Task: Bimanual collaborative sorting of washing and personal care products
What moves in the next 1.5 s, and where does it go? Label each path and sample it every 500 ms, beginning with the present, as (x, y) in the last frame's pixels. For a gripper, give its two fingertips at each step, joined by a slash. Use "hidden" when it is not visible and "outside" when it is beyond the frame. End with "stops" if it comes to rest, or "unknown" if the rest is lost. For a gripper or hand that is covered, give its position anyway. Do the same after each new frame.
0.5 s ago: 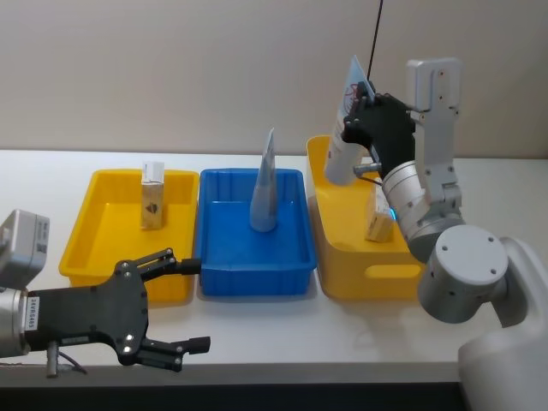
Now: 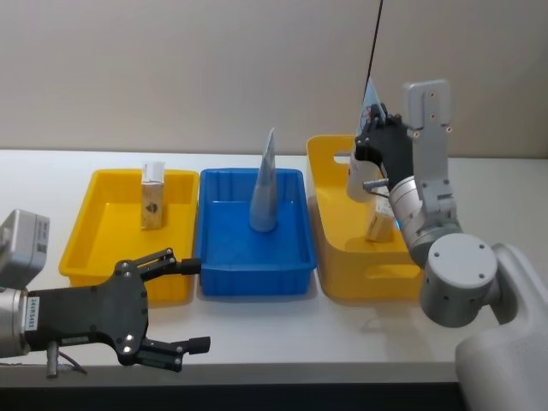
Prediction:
white and light blue squeeze tube: (366, 147) (367, 193) (386, 205) (405, 217)
robot's right gripper: (377, 106)/(379, 106) (372, 130)/(379, 128) (363, 133)/(393, 125) (350, 117)/(406, 106)

